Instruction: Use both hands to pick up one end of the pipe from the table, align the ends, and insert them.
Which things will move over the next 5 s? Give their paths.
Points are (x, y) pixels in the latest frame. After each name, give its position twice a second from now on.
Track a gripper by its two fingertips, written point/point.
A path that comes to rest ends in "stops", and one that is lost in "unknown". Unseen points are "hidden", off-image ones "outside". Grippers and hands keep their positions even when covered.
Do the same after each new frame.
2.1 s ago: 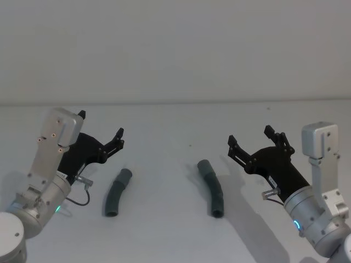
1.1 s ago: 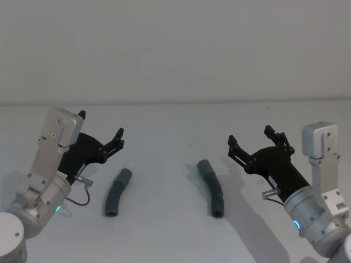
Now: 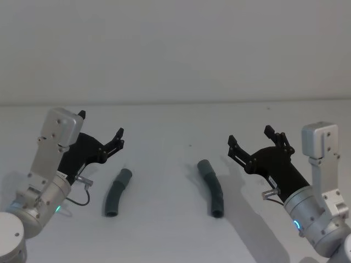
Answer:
robot's left gripper: (85, 112)/(121, 130) (85, 112)/(121, 130) (85, 112)/(121, 130) (85, 112)/(121, 130) (84, 112)/(120, 129) (80, 107)/(118, 118) (92, 120)/(128, 134) (106, 140)/(140, 157) (101, 157)/(134, 174) (93, 168)/(128, 182) (93, 171)/(128, 185)

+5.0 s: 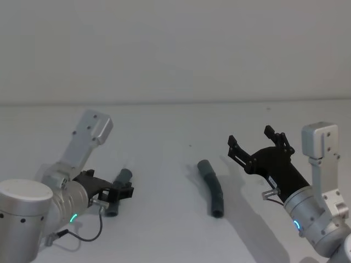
dark green pipe with white connector: (118, 190) (118, 190) (118, 190) (118, 190) (117, 189) (114, 188) (113, 187) (116, 182) (129, 164) (140, 139) (135, 123)
robot's left gripper: (93, 171)/(128, 185) (99, 179)/(133, 193) (97, 181)/(131, 195) (95, 180)/(129, 193) (97, 181)/(126, 192) (105, 184)/(117, 189) (106, 185)/(116, 188) (108, 182)/(118, 186) (125, 162)/(134, 167) (140, 135)/(149, 142) (135, 117)/(143, 126)

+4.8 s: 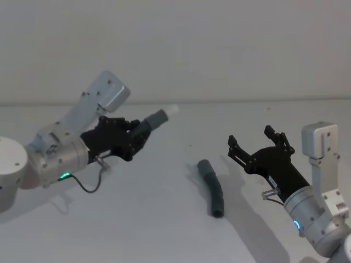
dark green pipe with white connector: (142, 128) (126, 115) (114, 113) (120, 117) (124, 124) (122, 127) (122, 130) (124, 132) (125, 135) stops
robot's left gripper: (140, 124)/(147, 132) (124, 110)/(132, 119) (112, 106)/(119, 117) (120, 109)/(126, 121) (124, 118)/(129, 130) (123, 120)/(127, 133) (124, 124)/(128, 137) (125, 127)/(129, 140) stops
robot's right gripper: (231, 137)/(266, 127) (231, 137)/(266, 127) (231, 137)/(266, 127) (231, 137)/(266, 127) (231, 137)/(266, 127) (231, 137)/(266, 127) (231, 137)/(266, 127) (231, 137)/(266, 127) (231, 137)/(266, 127) (228, 136)/(264, 125) (215, 132)/(249, 121)

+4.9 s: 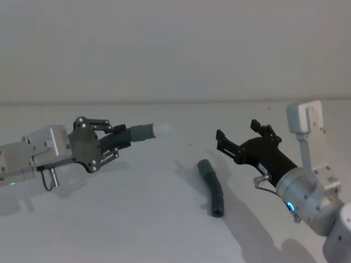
robot's right gripper: (218, 133)/(252, 122) (205, 135)/(236, 123) (198, 150)/(228, 136) (196, 163)/(226, 148) (194, 172)/(223, 155) (194, 178)/(223, 163) (197, 182)/(226, 167) (197, 184)/(224, 168) (197, 185)/(223, 169) (202, 181)/(216, 173) (207, 179)/(213, 175)

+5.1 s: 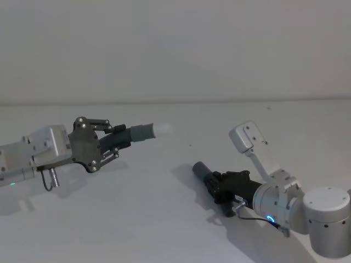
dark green pipe with socket: (216, 188) (216, 186) (221, 172) (227, 158) (233, 152) (241, 147) (238, 141) (235, 136) (229, 131) (221, 127) (214, 127)
robot's right gripper: (207, 179)/(213, 175) (208, 177)/(214, 173) (210, 163)/(216, 159) (215, 152)/(220, 145) (220, 148)/(223, 139) (229, 150)/(229, 140) (232, 147)/(231, 137) (227, 140)/(225, 130) (218, 135)/(218, 125) (211, 132)/(210, 122) (204, 132)/(202, 122)

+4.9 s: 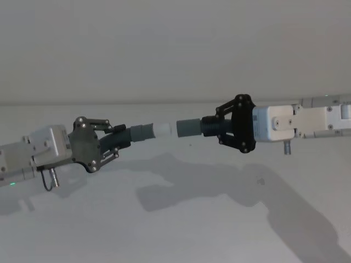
dark green pipe with socket: (215, 127) (210, 127) (207, 126) (205, 126) (206, 124) (206, 123) (206, 124) (207, 122) (206, 123) (203, 125) (199, 125)
robot's right gripper: (205, 132)/(204, 122) (200, 132)/(199, 122) (197, 132)/(196, 122) (195, 131)/(194, 121) (196, 129)/(194, 120) (196, 129)/(195, 119) (196, 129)/(195, 119) (197, 127)/(196, 117) (196, 129)/(195, 119) (194, 131)/(193, 121) (189, 131)/(188, 122)

